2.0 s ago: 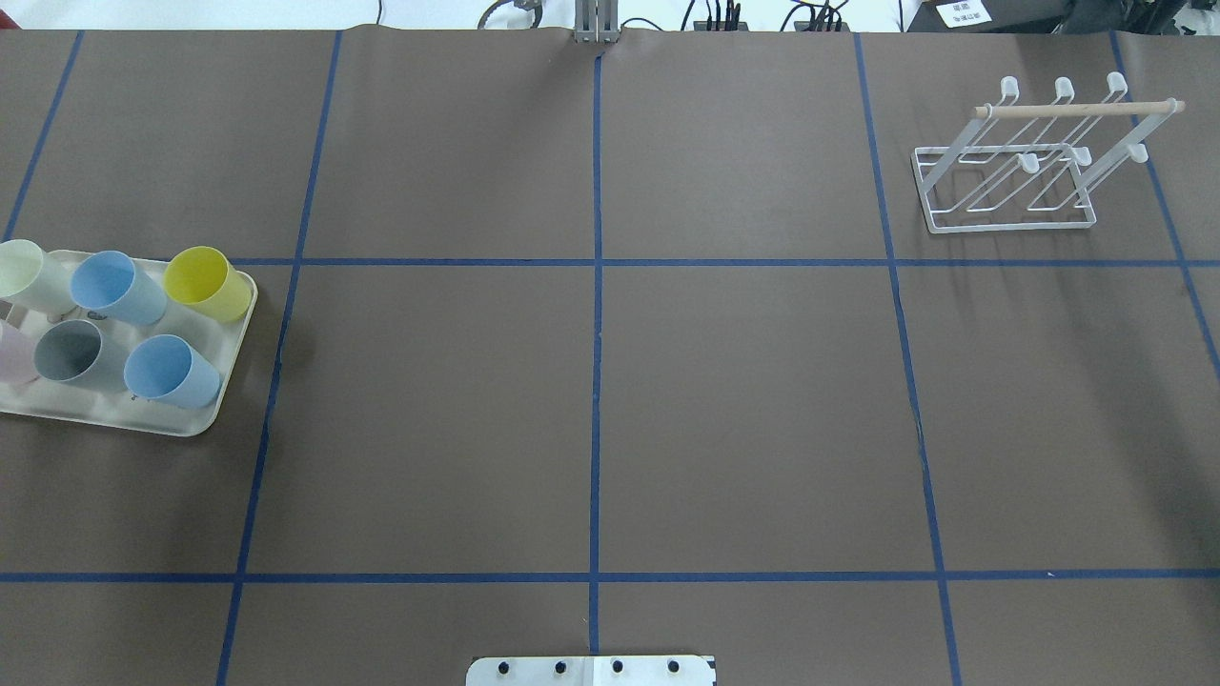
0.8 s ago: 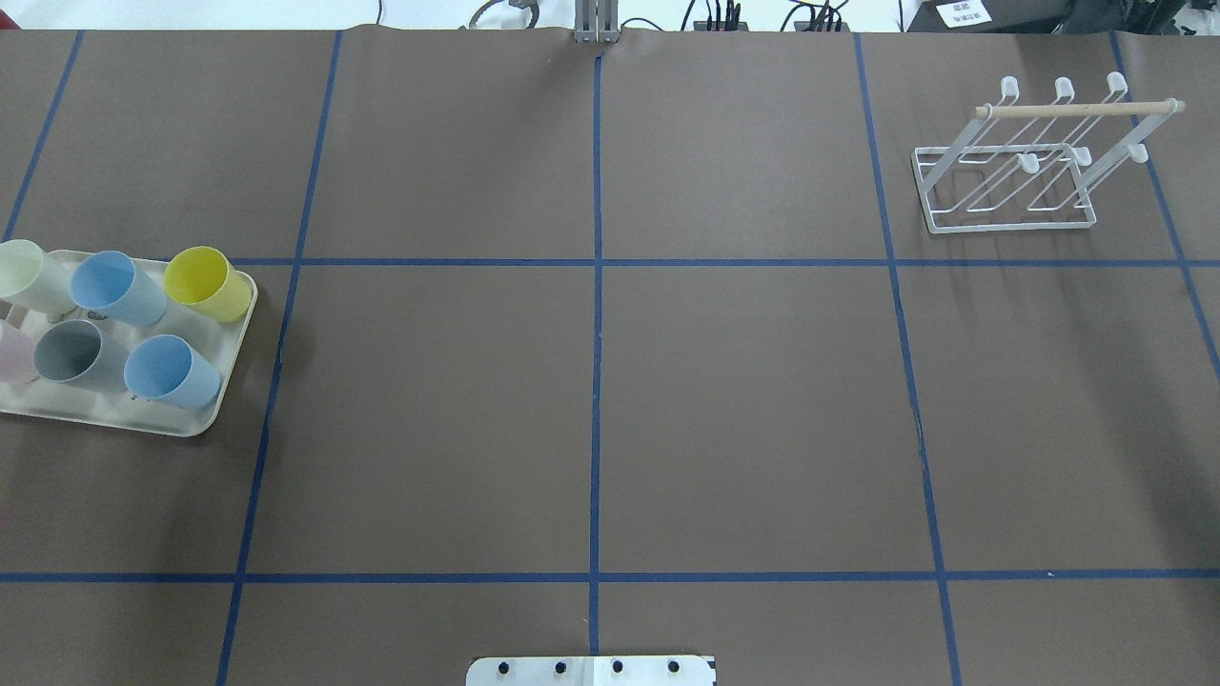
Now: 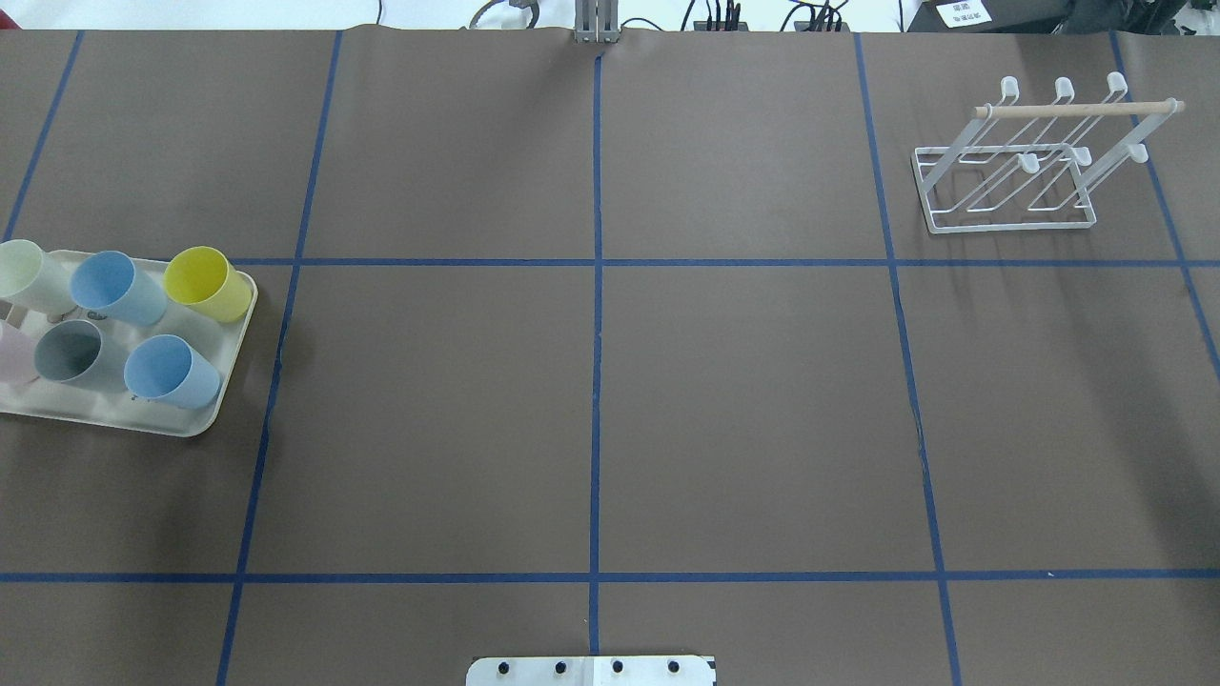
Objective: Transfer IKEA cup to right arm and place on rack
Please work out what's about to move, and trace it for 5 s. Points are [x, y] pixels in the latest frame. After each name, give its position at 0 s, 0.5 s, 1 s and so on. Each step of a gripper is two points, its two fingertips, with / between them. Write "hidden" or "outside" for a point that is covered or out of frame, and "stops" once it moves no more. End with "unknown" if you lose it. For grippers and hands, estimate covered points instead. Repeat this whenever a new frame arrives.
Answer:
pink cup: [4, 353] [4, 353] [4, 353] [4, 353] [4, 353] hidden hidden [187, 149] [282, 137] [479, 183] [542, 200]
robot's left gripper: outside outside outside outside outside outside outside [61, 185]/[62, 184] [304, 170]/[306, 169] [469, 223]/[470, 221] [504, 243]/[505, 241]
robot's right gripper: outside outside outside outside outside outside [1193, 244]/outside [1065, 205]/[1119, 209] [949, 177]/[999, 200] [855, 166]/[896, 202] [776, 187]/[791, 233]

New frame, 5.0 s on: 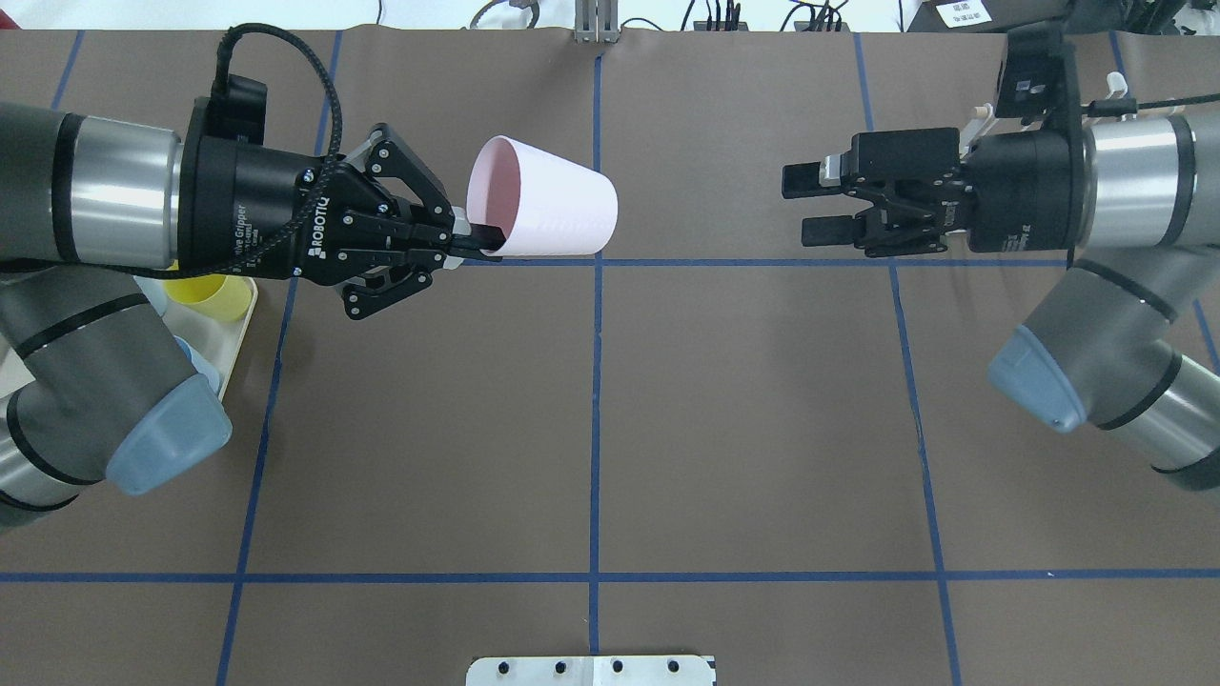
pink cup: [543, 200] [586, 215] [622, 234] [629, 236] [632, 241] [637, 244] [646, 244] [671, 246] [696, 247] [826, 209] [984, 151]
robot's left gripper: [506, 244]/[506, 241] [542, 268]/[542, 265] [578, 293]/[578, 289] [587, 295]/[587, 292] [592, 300]/[592, 297] [599, 302]/[599, 299] [602, 302]/[602, 296] [576, 335]/[576, 216] [502, 249]/[504, 130] [392, 216]/[427, 141] [278, 187]/[338, 145]
robot's right gripper: [773, 188]/[787, 234] [743, 194]/[724, 254] [730, 209]/[694, 273] [720, 205]/[681, 273] [708, 214]/[670, 281] [702, 218]/[666, 279] [699, 228]/[668, 275] [705, 225]/[674, 271] [774, 250]/[754, 272] [856, 215]/[866, 224] [1037, 128]/[1066, 132]

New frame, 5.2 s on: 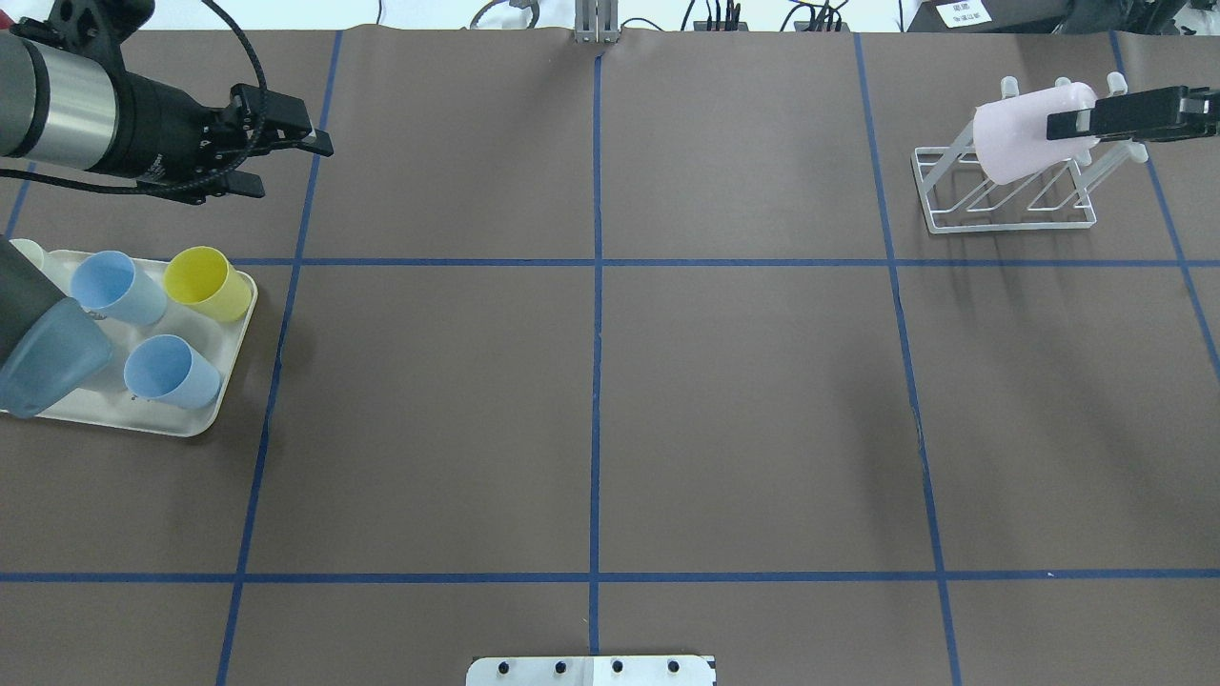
pink cup: [1033, 132] [1101, 145] [1091, 144] [1071, 146] [1060, 148] [1051, 143] [1032, 158] [1006, 177] stops
robot's left gripper: [255, 183]/[319, 148] [231, 188]/[297, 157] [226, 193]/[292, 162] [227, 194]/[293, 163] [227, 193]/[293, 161] [227, 191]/[293, 160] [224, 189]/[291, 160] [161, 190]/[232, 179] [21, 216]/[99, 226] outside/[9, 233] outside
robot's right gripper: [1065, 131]/[1098, 133] [1107, 138]/[1156, 135] [1086, 126]/[1138, 122] [1065, 136]/[1115, 132] [1050, 130]/[1100, 126] [1044, 130]/[1093, 125] [1028, 143]/[1077, 139] [1019, 142]/[1088, 135] [1020, 128]/[1090, 121] stops

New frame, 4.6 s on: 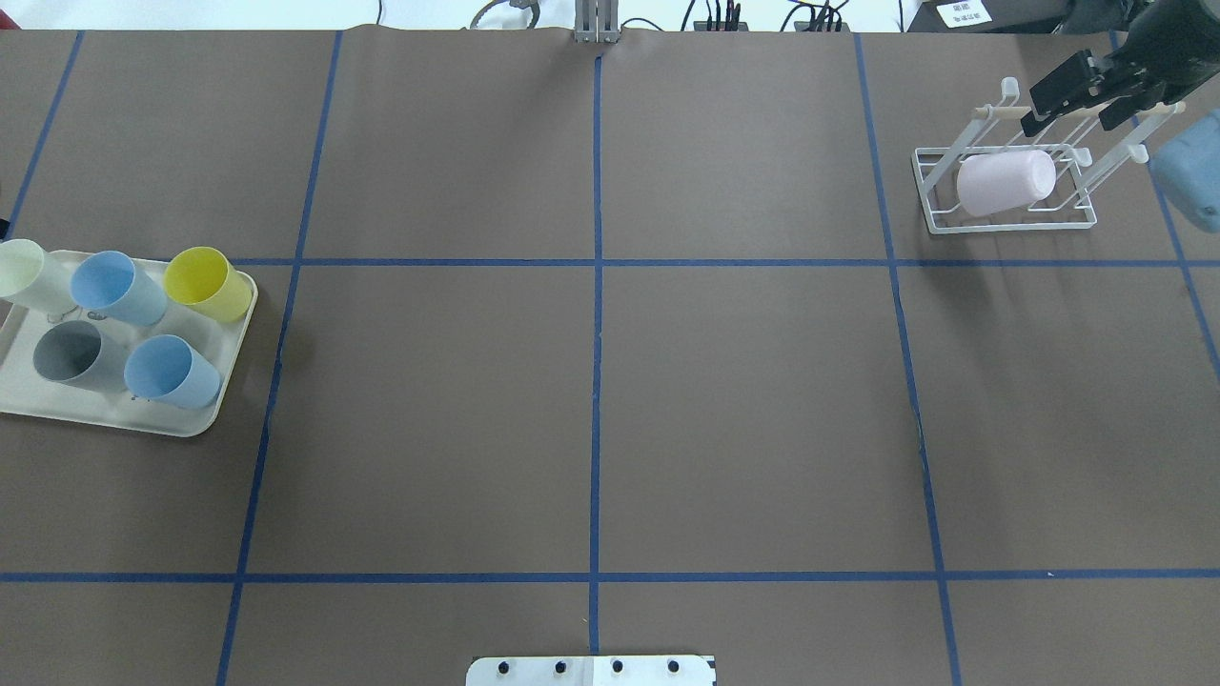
off-white cup: [32, 278] [32, 278] [32, 278] [32, 278] [32, 278] [32, 282] [29, 265] [22, 214] [49, 175] [234, 182] [418, 190]
robot's left gripper: outside outside outside outside/[2, 249] outside/[6, 272] outside/[10, 283] [9, 281]/[10, 281] outside outside [155, 148]/[156, 147] [404, 197]/[405, 195]
robot's right gripper: [1026, 130]/[1098, 124] [1023, 134]/[1094, 128] [1019, 142]/[1089, 135] [1015, 146]/[1086, 139] [1013, 147]/[1084, 141] [1011, 148]/[1081, 142] [1006, 150]/[1075, 145] [1003, 144]/[1073, 141] [979, 127]/[1052, 132] [886, 121]/[951, 149] [822, 127]/[869, 174]

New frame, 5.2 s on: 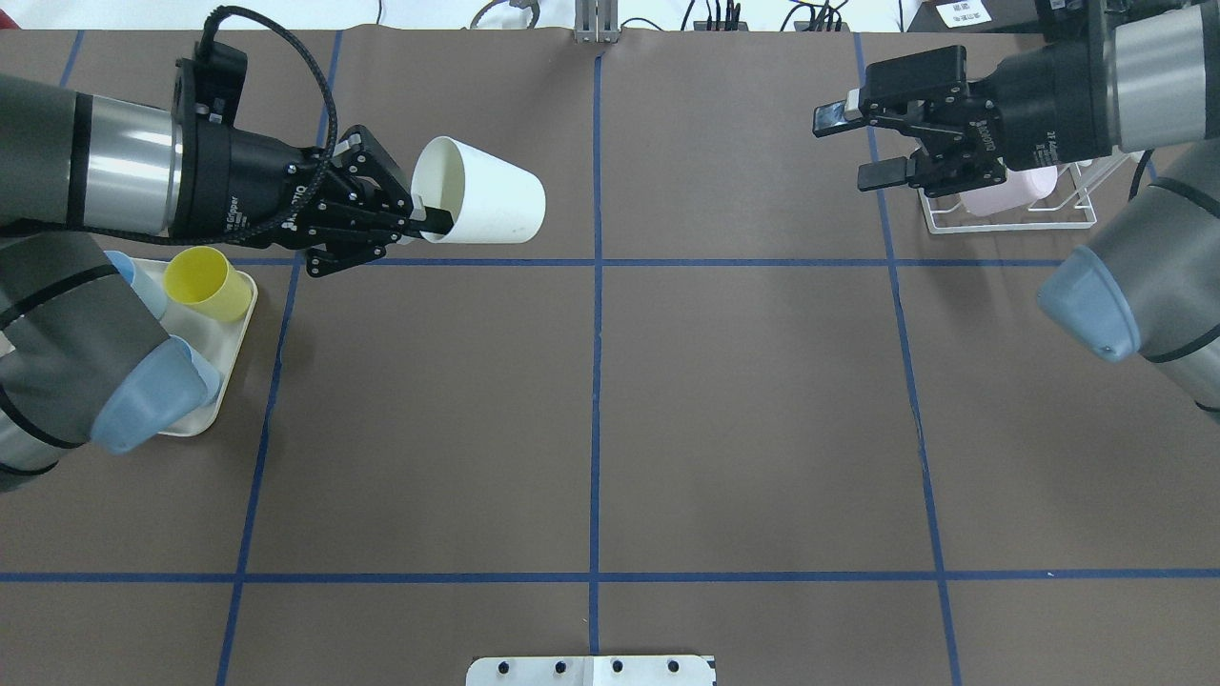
off-white cup: [478, 192] [509, 220] [532, 242] [549, 249] [599, 273] [627, 274] [641, 277] [648, 278] [649, 277] [656, 273] [690, 226]
robot's left gripper: [447, 224]/[449, 222] [477, 244]/[478, 242] [503, 288]/[503, 285] [511, 298]/[511, 295] [567, 326]/[567, 322] [595, 327]/[595, 324] [611, 331]/[611, 327] [617, 331]/[617, 328] [617, 331]/[618, 328] [577, 309]/[576, 224] [381, 247]/[376, 142]
robot's right gripper: [814, 126]/[854, 177] [778, 127]/[783, 194] [769, 165]/[745, 228] [760, 188]/[721, 250] [730, 223]/[692, 281] [716, 234]/[676, 293] [702, 237]/[662, 298] [697, 244]/[658, 301] [683, 253]/[654, 297] [690, 252]/[661, 294] [722, 208]/[694, 247]

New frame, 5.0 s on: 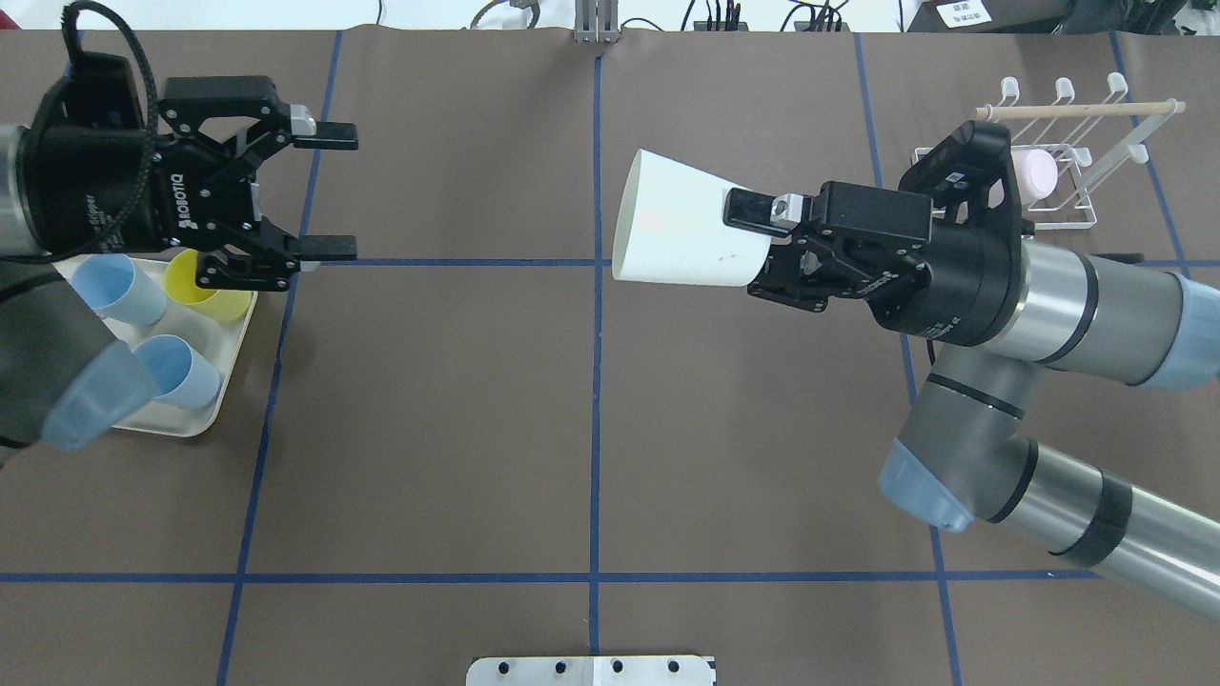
off-white cup: [692, 223] [762, 162] [842, 99] [963, 43] [1086, 34] [1132, 91] [1131, 130] [1121, 133] [1114, 144] [1109, 145] [1095, 143]
robot's left gripper: [371, 244]/[368, 141] [178, 163]/[206, 96] [87, 137]/[124, 90] [17, 102]/[69, 70] outside/[10, 95] outside outside stops
robot's right gripper: [727, 204]/[699, 243] [792, 130]/[789, 160] [890, 42]/[915, 67] outside [1094, 13]/[1145, 10] [1125, 99]/[1173, 92] [1117, 120]/[1164, 111] [1106, 124]/[1152, 113] [1099, 135]/[1144, 125] [1091, 137]/[1136, 126] [1073, 138]/[1117, 127]

